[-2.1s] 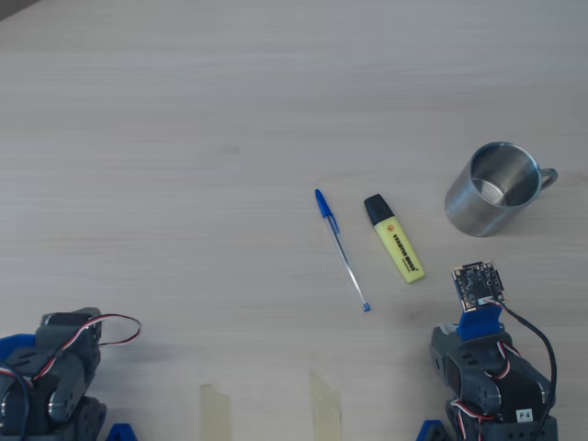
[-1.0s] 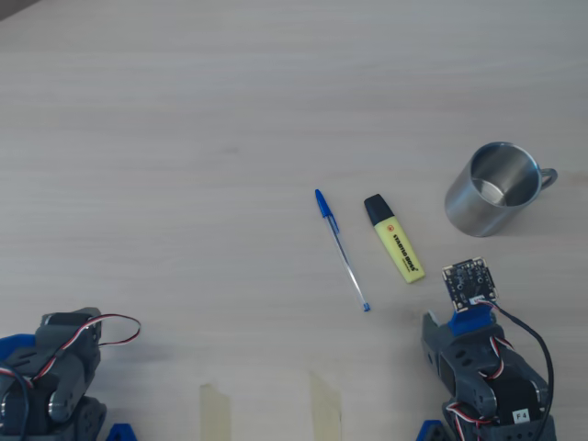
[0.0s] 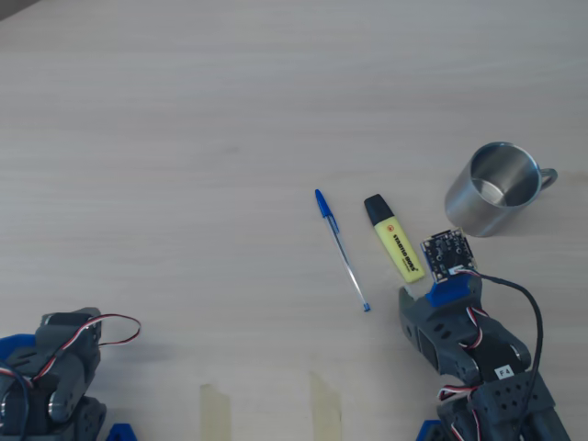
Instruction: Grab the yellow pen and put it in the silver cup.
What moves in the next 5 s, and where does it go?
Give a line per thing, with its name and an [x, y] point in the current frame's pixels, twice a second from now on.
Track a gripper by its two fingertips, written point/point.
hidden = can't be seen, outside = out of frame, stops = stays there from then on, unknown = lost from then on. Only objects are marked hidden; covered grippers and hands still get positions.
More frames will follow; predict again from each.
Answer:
yellow highlighter pen: [394, 238] [394, 238] [394, 238] [394, 238] [394, 238] [394, 238] [394, 238] [392, 239] [393, 242] [388, 220] [382, 175]
gripper: [406, 277]/[423, 234] [395, 243]/[413, 200] [378, 243]/[391, 199] [380, 254]/[391, 211] [380, 252]/[391, 209] [381, 245]/[393, 202] [378, 239]/[390, 196] [379, 238]/[384, 219] [381, 240]/[384, 228] [377, 218]/[381, 206] [371, 168]/[378, 157]

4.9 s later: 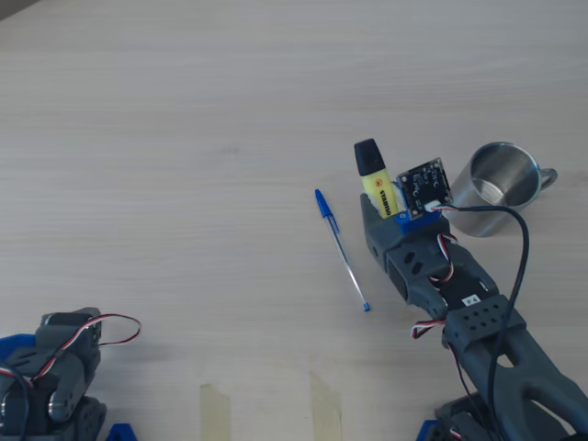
yellow highlighter pen: [379, 186] [396, 127] [488, 101] [544, 102] [544, 109] [526, 114] [513, 125] [512, 129] [519, 134] [520, 135] hidden
gripper: [369, 184]/[375, 172] [387, 123]/[399, 115] [475, 95]/[490, 92] [543, 95]/[559, 93] [534, 99]/[548, 95] [512, 110]/[525, 104] [502, 123]/[514, 117] [503, 124]/[514, 117] [510, 130]/[522, 123] [511, 130]/[526, 121] [513, 117]/[545, 97]

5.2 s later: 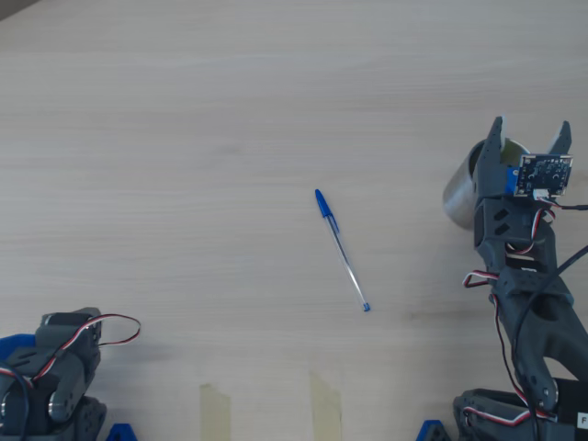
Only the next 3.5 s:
gripper: [508, 112]/[541, 92] [493, 115]/[528, 96] [485, 142]/[522, 118] [470, 189]/[505, 166] [446, 227]/[475, 201] [437, 284]/[459, 253] [432, 318]/[446, 290] [433, 319]/[434, 317]

